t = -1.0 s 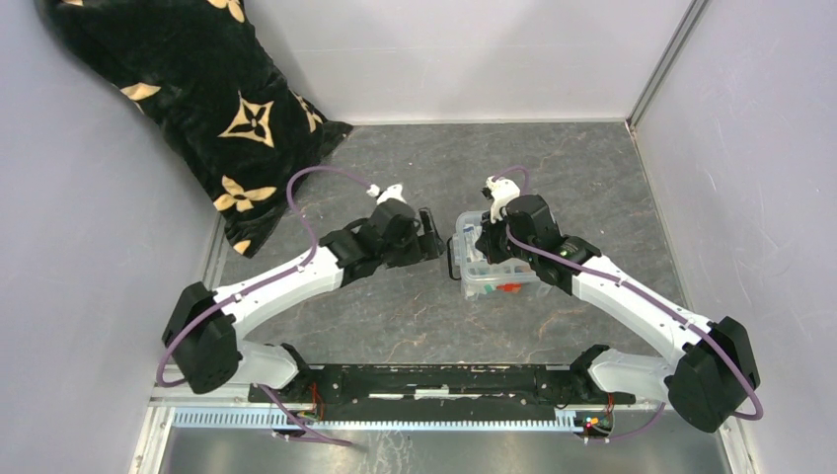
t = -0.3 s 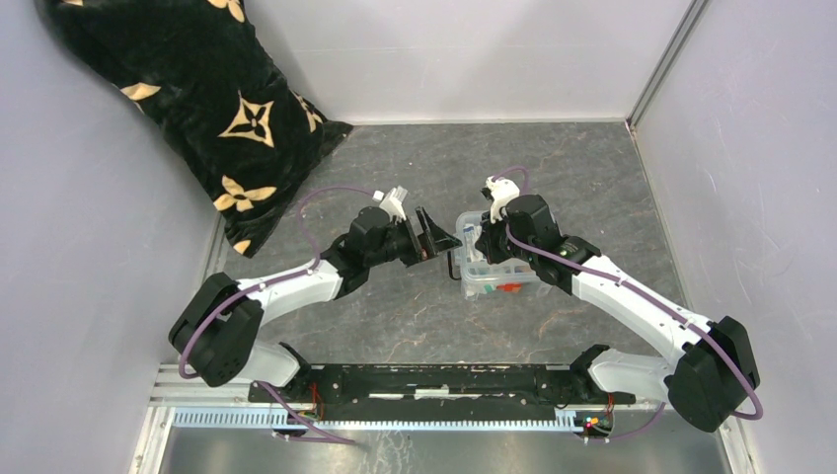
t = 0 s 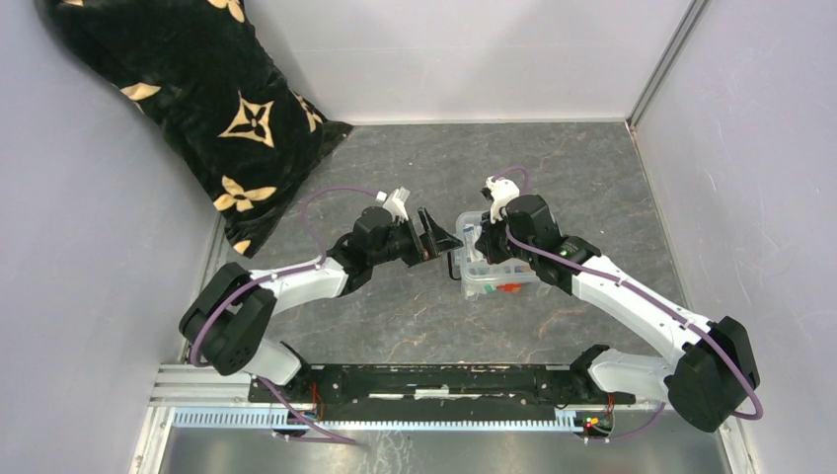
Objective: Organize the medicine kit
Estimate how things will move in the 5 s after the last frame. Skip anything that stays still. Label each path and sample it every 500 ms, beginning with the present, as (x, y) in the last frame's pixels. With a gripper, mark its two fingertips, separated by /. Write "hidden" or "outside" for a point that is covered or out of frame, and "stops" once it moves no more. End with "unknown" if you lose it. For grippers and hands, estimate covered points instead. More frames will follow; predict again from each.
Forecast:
robot's left gripper: (441, 252)/(461, 243) (443, 258)/(462, 248) (451, 259)/(465, 248) (453, 259)/(465, 250) (454, 257)/(465, 248) (457, 252)/(469, 245) (458, 242)/(469, 238) (454, 240)/(468, 237) (451, 235)/(463, 233) (454, 235)/(464, 234) (458, 238)/(464, 237)

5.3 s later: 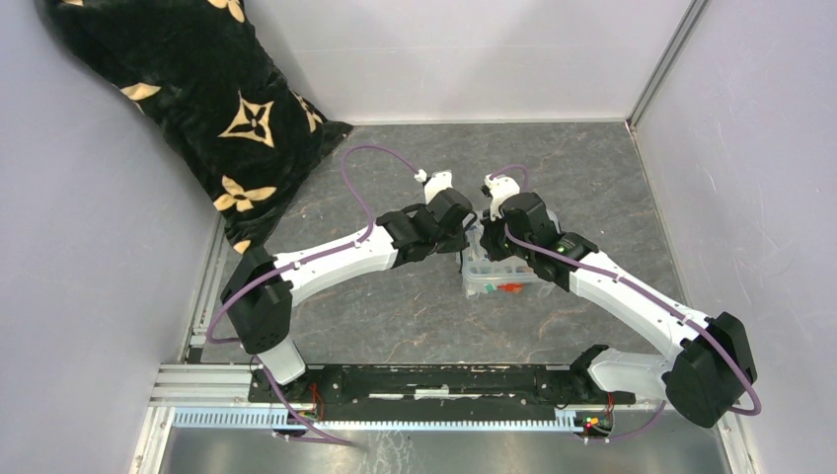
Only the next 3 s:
robot's left gripper: (460, 241)/(465, 240) (455, 246)/(469, 245) (450, 249)/(469, 247) (447, 243)/(475, 240) (394, 222)/(426, 213) (340, 220)/(379, 207) (286, 239)/(324, 222)
robot's right gripper: (482, 241)/(482, 241) (482, 241)/(482, 241) (481, 241)/(481, 241) (481, 240)/(481, 240) (482, 239)/(482, 239) (506, 220)/(523, 215) (523, 244)/(561, 234)

